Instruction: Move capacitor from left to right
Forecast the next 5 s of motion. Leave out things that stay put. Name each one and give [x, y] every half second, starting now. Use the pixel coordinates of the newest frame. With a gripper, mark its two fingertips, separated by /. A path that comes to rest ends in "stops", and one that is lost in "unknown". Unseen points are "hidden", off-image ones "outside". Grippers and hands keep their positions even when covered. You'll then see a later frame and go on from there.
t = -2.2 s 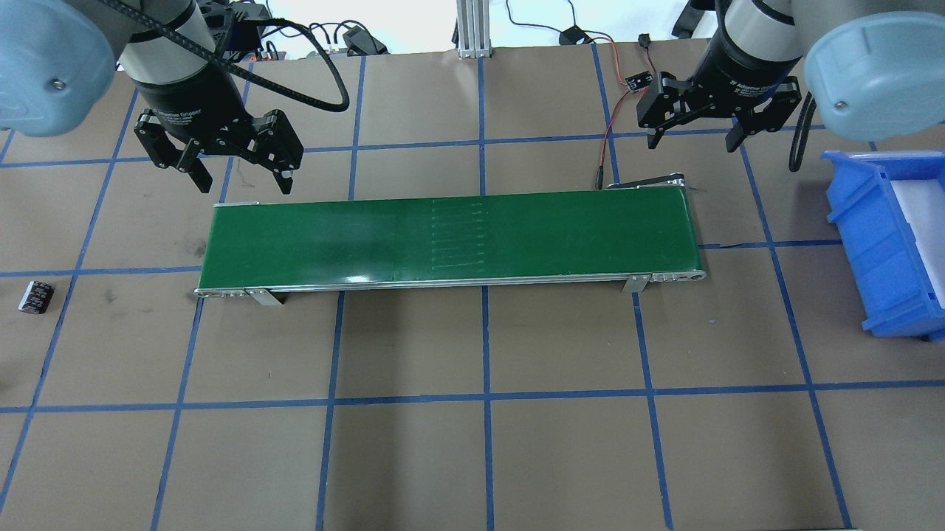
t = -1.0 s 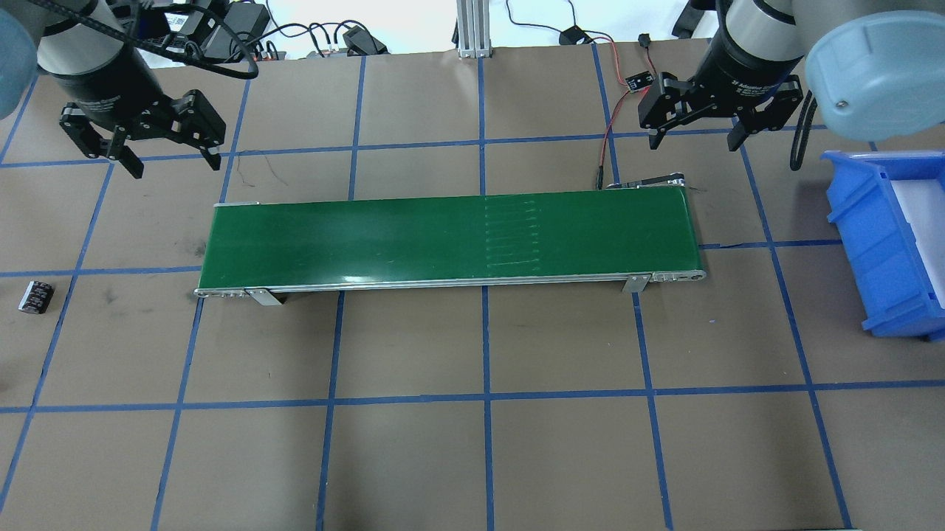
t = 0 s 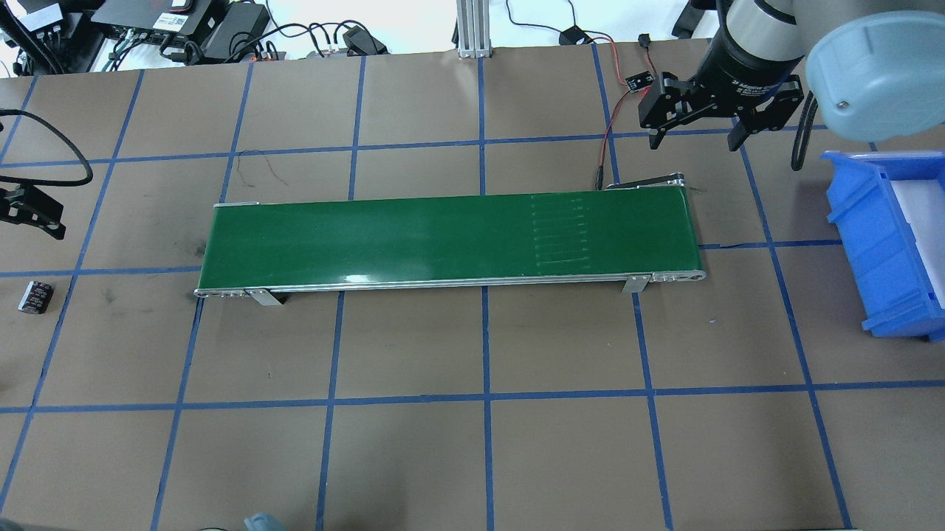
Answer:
small black capacitor: [35, 298] [35, 298] [35, 298] [35, 298] [35, 298] [35, 298] [35, 298] [35, 298] [35, 298] [33, 296] [25, 278]
robot's left gripper: outside/[62, 233] outside/[50, 265] outside/[51, 293] outside/[45, 302] outside/[39, 307] outside/[40, 305] outside/[43, 305] [7, 303]/[45, 307] [15, 304]/[43, 307] [20, 305]/[38, 307] [12, 292]/[32, 293]

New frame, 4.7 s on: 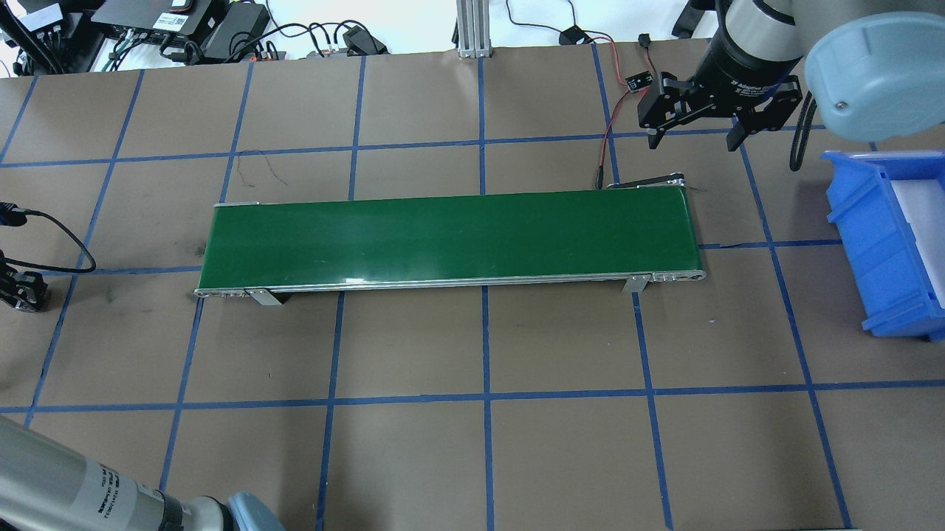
small black capacitor: [31, 295] [21, 264] [76, 222] [144, 219] [201, 224] [257, 229] [263, 230] [269, 231] [284, 232] [306, 233] [327, 233]
robot's left gripper: [19, 304]/[37, 306] [7, 272]/[28, 274] [63, 233]/[86, 233] [160, 220]/[182, 217] [224, 225]/[243, 221] [249, 240]/[268, 236] [261, 243]/[279, 240] [261, 240]/[280, 238] [261, 239]/[283, 236] [234, 240]/[287, 235] [171, 209]/[234, 207]

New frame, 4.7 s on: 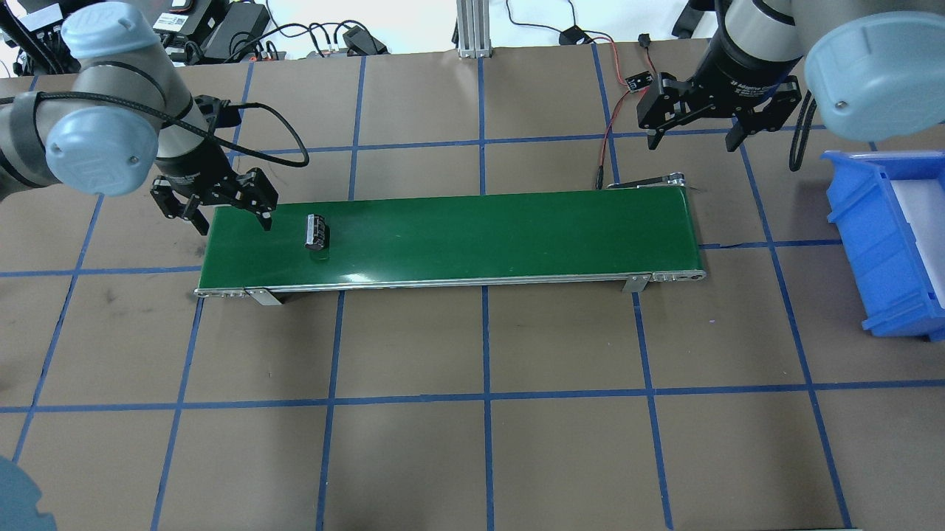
small black capacitor: [316, 233] [336, 232] [358, 231] [384, 229] [407, 229] [431, 227] [456, 226] [479, 225] [502, 224] [525, 224] [551, 223]
robot's left gripper: [211, 233]/[268, 228] [146, 186]/[214, 184] [121, 158]/[193, 156] [152, 155]/[223, 156] [199, 146]/[267, 147] [226, 145]/[291, 144] stops
robot's right gripper: [654, 143]/[726, 145] [650, 152]/[722, 155] [637, 163]/[706, 167] [628, 161]/[693, 165] [618, 172]/[680, 173] [604, 182]/[664, 182] [600, 198]/[659, 198] [596, 206]/[653, 206] [582, 209]/[637, 210] [576, 216]/[629, 218] [576, 217]/[629, 219]

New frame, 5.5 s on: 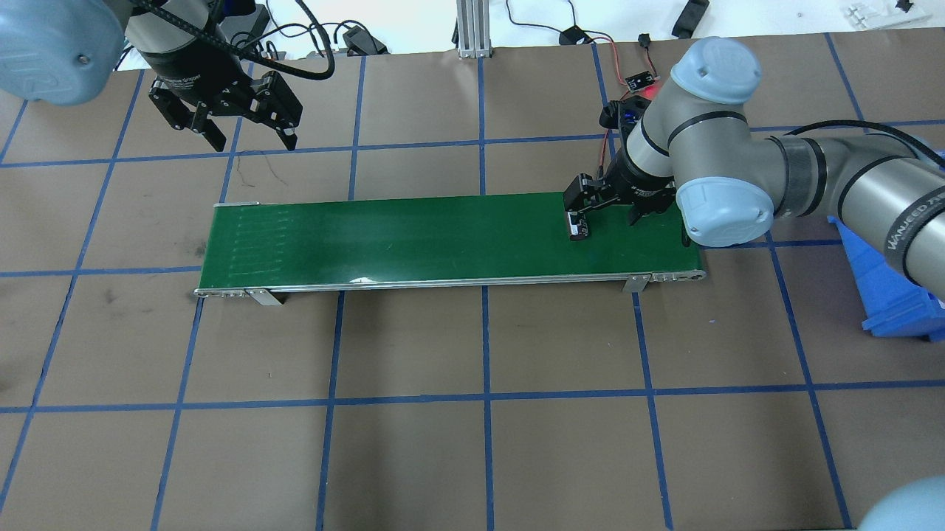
small black capacitor: [577, 221] [602, 221] [601, 221] [647, 202] [709, 181] [857, 172] [942, 196] hidden [943, 226] [934, 227] [924, 228]
robot's right gripper: [576, 219]/[628, 220] [576, 224]/[624, 225] [590, 232]/[610, 233] [599, 225]/[620, 226] [699, 196]/[723, 196] [848, 185]/[874, 183] outside outside outside [938, 242]/outside [919, 223]/[944, 223]

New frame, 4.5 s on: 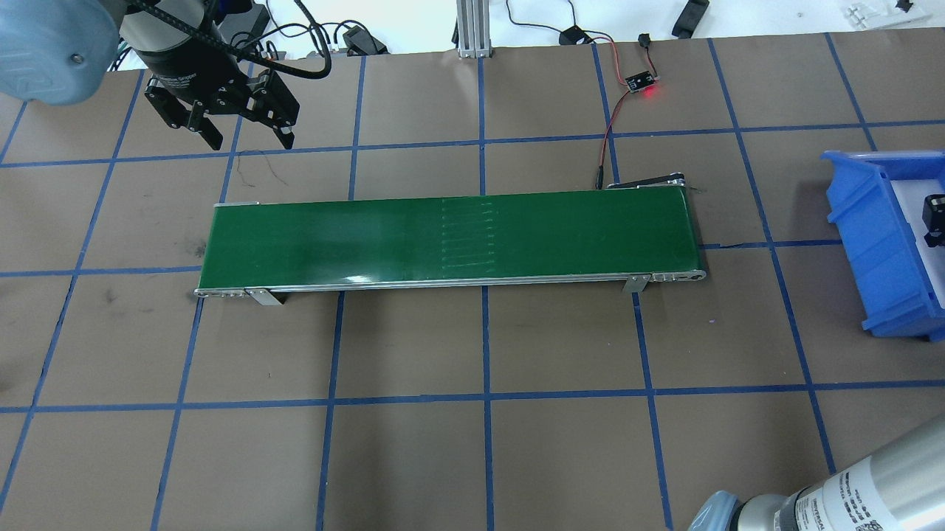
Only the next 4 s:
robot's right gripper: [938, 241]/outside [920, 225]/outside [905, 198]/outside outside [924, 131]/outside [821, 111]/[895, 105] [720, 115]/[792, 114] [644, 127]/[716, 128] [630, 131]/[702, 133]

